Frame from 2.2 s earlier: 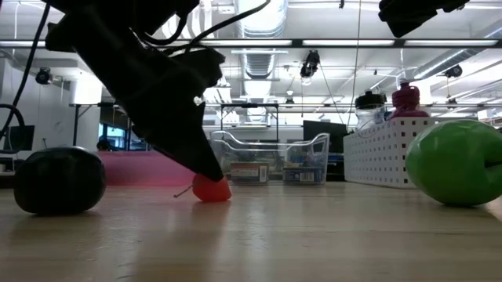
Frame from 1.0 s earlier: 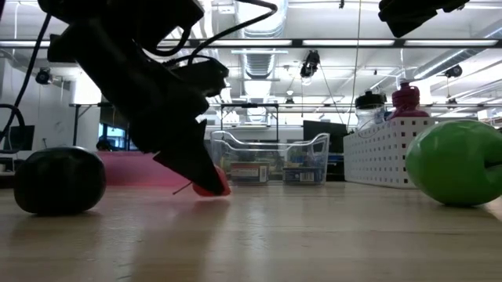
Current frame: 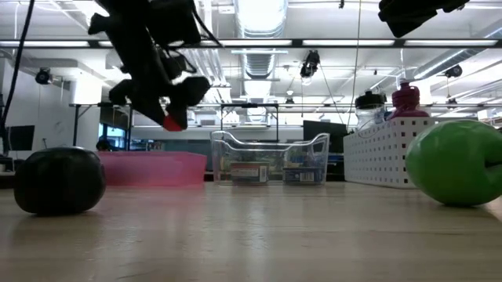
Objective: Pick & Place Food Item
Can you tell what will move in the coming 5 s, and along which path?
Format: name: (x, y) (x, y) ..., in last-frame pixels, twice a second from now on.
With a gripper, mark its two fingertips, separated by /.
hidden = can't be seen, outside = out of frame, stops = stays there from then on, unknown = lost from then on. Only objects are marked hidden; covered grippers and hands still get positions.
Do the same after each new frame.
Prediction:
small red cherry: (174, 122) (172, 142) (169, 161) (167, 177) stops
dark round fruit: (60, 181) (60, 181) (60, 181) (60, 181) (60, 181) (60, 181) (60, 181) (60, 181) (59, 181) (77, 162) (107, 130)
robot's left gripper: (168, 117)/(184, 118) (161, 134)/(178, 138) (161, 137)/(179, 141) (157, 136)/(180, 141) (166, 116)/(185, 112) (150, 89)/(153, 67) (124, 100)/(129, 54) (79, 132)/(71, 113) (82, 151)/(68, 140) (75, 178)/(63, 175) (88, 151)/(93, 148)

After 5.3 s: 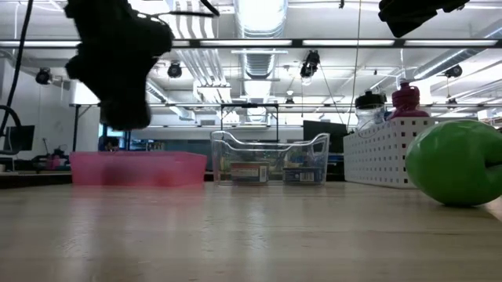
dark round fruit: (125, 111) (160, 118) (174, 133) (179, 159) (181, 173) stops
robot's left gripper: (125, 112)/(141, 109) (151, 113)/(170, 117) (163, 131)/(182, 136) (162, 133)/(191, 140) (156, 129)/(186, 133) (141, 96)/(162, 86) (29, 71)/(0, 15) outside outside outside outside

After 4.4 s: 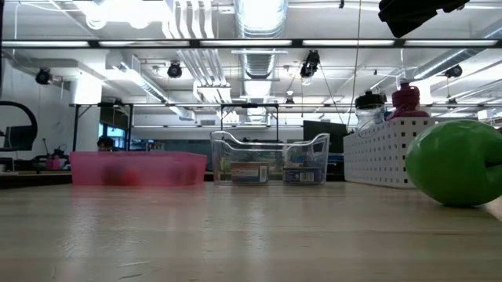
red strawberry: hidden hidden hidden hidden hidden (64, 102) (85, 107) (120, 114) (154, 122) (167, 126) (165, 139)
robot's left gripper: outside outside outside outside outside (23, 151)/outside (164, 110)/(173, 95) (164, 126)/(183, 124) (151, 132)/(171, 131) (159, 128)/(178, 124) (156, 141)/(176, 139)

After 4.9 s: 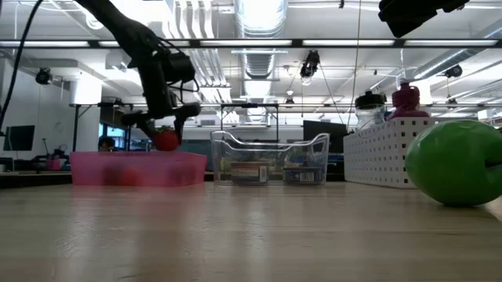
red strawberry: (166, 139) (165, 139) (166, 139) (163, 146) (160, 162) (159, 170) stops
green apple: (460, 163) (460, 163) (460, 163) (460, 163) (460, 163) (460, 163) (460, 163) (460, 163) (460, 163) (457, 163) (398, 163)
robot's left gripper: (157, 141)/(176, 139) (156, 142)/(176, 139) (157, 143)/(177, 140) (152, 152)/(173, 150) (150, 158)/(174, 156) (149, 153)/(177, 150) (173, 100)/(195, 91) (200, 49)/(219, 33) (200, 36)/(217, 18) stops
robot's right gripper: (383, 17)/(383, 17) (383, 17)/(383, 17) (359, 30)/(359, 30) (359, 31)/(359, 31) (359, 31)/(359, 31) (359, 31)/(359, 31) (359, 31)/(359, 31) (390, 39)/(390, 39) (482, 108)/(482, 108) outside (456, 184)/(456, 184)

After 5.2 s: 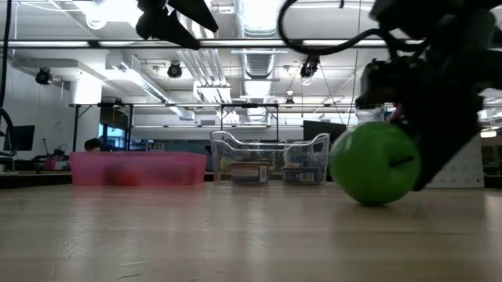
green apple: (375, 163) (309, 162) (242, 161) (176, 160) (166, 160) (174, 160) (154, 160) (116, 159) (100, 158) (94, 159) (105, 159)
robot's left gripper: (200, 38)/(217, 19) (199, 38)/(216, 20) (199, 38)/(216, 20) (199, 38)/(216, 20) (199, 38)/(216, 20) (210, 24)/(206, 9) (236, 30)/outside (236, 54)/(202, 19) (172, 58)/(150, 41) (115, 62)/(110, 59) (118, 78)/(118, 78)
robot's right gripper: (417, 188)/(417, 188) (339, 184)/(339, 184) (290, 157)/(290, 157) (292, 113)/(292, 113) (342, 15)/(342, 15) outside outside outside stops

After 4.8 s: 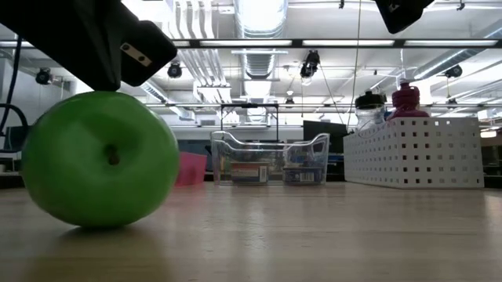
green apple: (100, 159) (113, 158) (95, 159) (63, 158) (98, 160) stops
robot's left gripper: (111, 76)/(110, 75) (127, 85)/(127, 85) (119, 112)/(118, 112) (123, 108)/(122, 107) (135, 70)/(134, 70) (144, 24)/(144, 24) outside outside outside (43, 49)/outside (76, 62)/(8, 33)

